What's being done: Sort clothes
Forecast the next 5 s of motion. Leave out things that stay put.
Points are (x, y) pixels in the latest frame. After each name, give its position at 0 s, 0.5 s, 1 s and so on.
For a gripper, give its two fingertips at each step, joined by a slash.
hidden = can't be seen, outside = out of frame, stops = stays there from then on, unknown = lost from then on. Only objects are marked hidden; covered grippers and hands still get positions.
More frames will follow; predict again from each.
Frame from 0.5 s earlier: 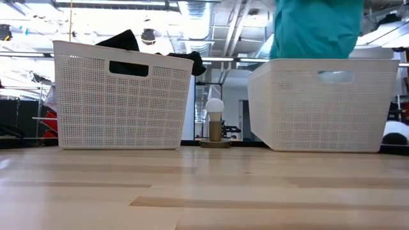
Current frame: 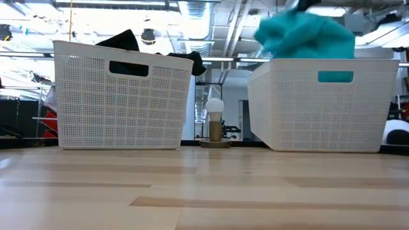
teal garment: (307, 54) (310, 68) (314, 81) (316, 89) stops
robot's left gripper: outside outside outside outside outside outside outside (73, 40)/(73, 40) (89, 65)/(89, 65) (91, 78)/(91, 78) (91, 75)/(91, 75)
robot's right gripper: (293, 10)/(294, 10) (297, 27)/(309, 27) outside outside outside outside outside outside (408, 14)/(407, 15) outside/(402, 33) outside/(402, 35)

